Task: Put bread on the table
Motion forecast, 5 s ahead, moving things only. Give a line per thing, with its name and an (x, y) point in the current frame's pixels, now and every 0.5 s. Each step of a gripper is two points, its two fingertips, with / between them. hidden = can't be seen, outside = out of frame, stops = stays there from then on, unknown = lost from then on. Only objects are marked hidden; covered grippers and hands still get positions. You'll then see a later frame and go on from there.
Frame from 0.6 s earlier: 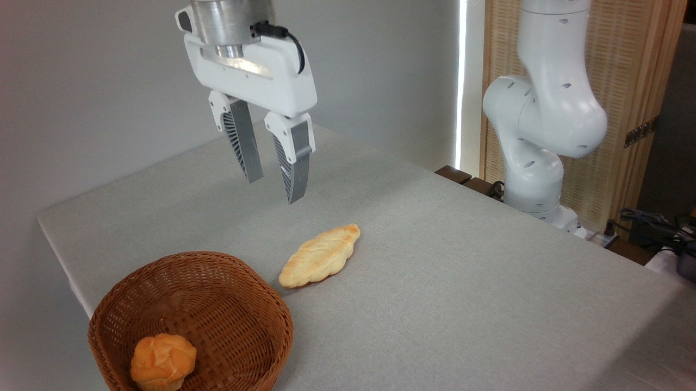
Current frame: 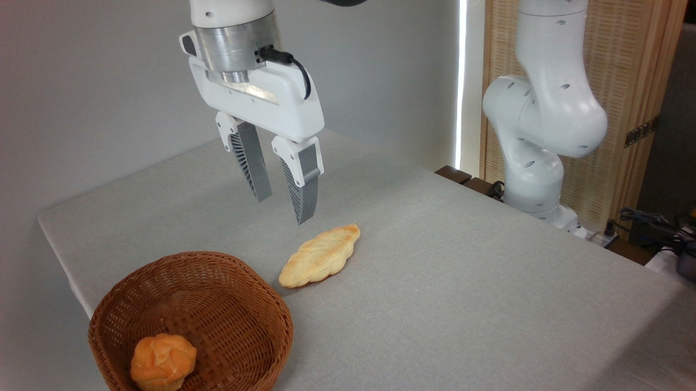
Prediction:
round orange bread roll: (163, 363) (163, 363) (163, 363) (162, 363) (161, 363) (160, 362) (159, 362) (157, 361) (160, 353) (181, 315) (237, 261)
robot gripper: (262, 200)/(302, 223) (243, 207)/(283, 232) (224, 214)/(263, 241) (198, 264)/(234, 292) (171, 313)/(205, 343) (155, 344)/(185, 373) (154, 346)/(180, 373) (153, 347)/(175, 373) (155, 341)/(170, 359) (176, 301)/(191, 319) (231, 246)/(248, 263)

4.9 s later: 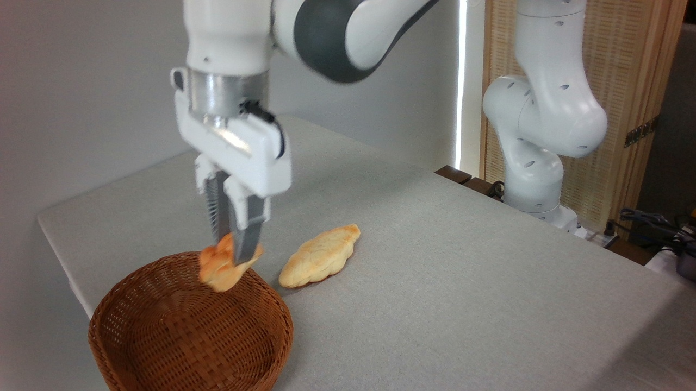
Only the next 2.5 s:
round orange bread roll: (228, 262) (273, 256) (318, 250) (345, 253) (359, 263) (368, 268)
robot gripper: (222, 247)/(239, 264) (267, 242)/(284, 258) (312, 238)/(329, 252) (318, 229)/(340, 246) (298, 216)/(328, 240) (286, 209)/(321, 237)

